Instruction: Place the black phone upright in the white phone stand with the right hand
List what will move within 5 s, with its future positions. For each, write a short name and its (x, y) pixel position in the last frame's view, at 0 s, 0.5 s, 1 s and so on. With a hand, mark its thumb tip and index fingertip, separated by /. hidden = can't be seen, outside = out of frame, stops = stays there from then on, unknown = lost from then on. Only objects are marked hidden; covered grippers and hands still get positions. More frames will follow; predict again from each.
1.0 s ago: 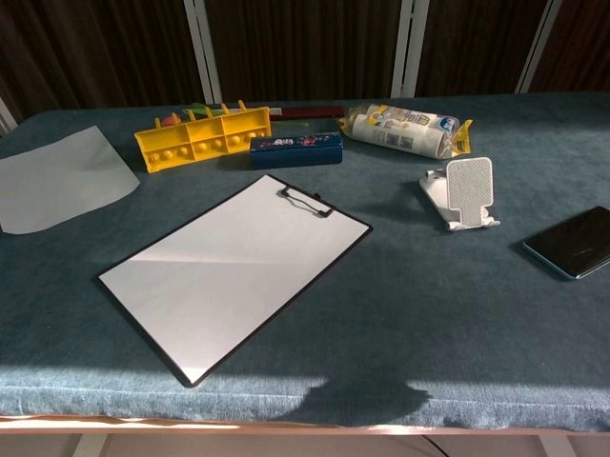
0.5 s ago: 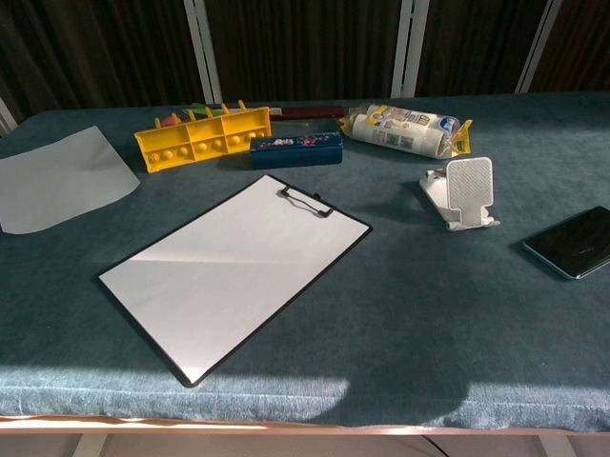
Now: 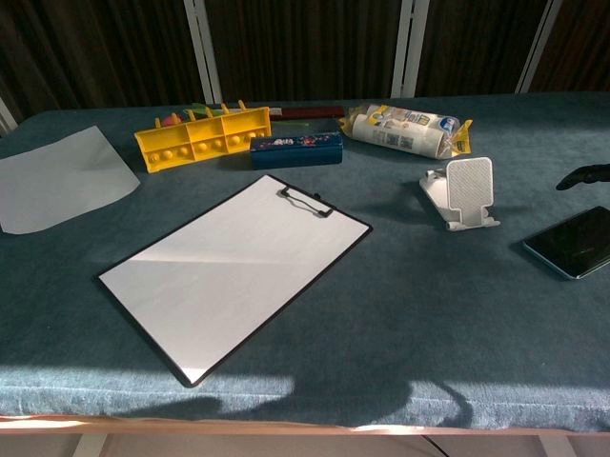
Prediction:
black smartphone: (587, 242) (587, 242) (587, 242) (591, 243) (598, 247) (600, 248) (593, 239) (581, 193) (512, 111) (463, 124) (481, 138)
five-fingered robot hand: (608, 243)/(557, 188) (608, 259)/(538, 211) (608, 264)/(544, 224) (608, 268)/(552, 228) (608, 272)/(560, 231) (608, 276)/(563, 235) (606, 266)/(556, 228) (600, 220)/(551, 173) (538, 141)/(466, 113) (492, 149)/(420, 144) (511, 163)/(442, 159)

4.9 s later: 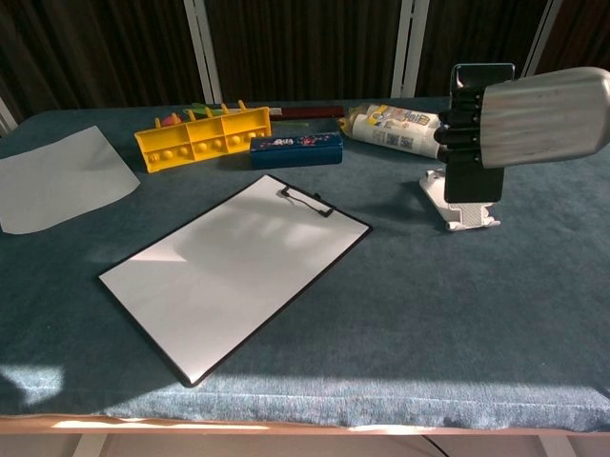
black smartphone: (478, 134) (493, 150) (483, 149) (483, 154) (483, 157) (481, 161) stops
five-fingered robot hand: (508, 160)/(439, 155) (521, 176)/(455, 172) (512, 175)/(445, 171) (511, 179)/(445, 176) (510, 182)/(445, 180) (508, 185)/(444, 183) (509, 185)/(444, 182) (510, 185)/(424, 190) (511, 180)/(407, 186) (520, 161)/(445, 92) outside

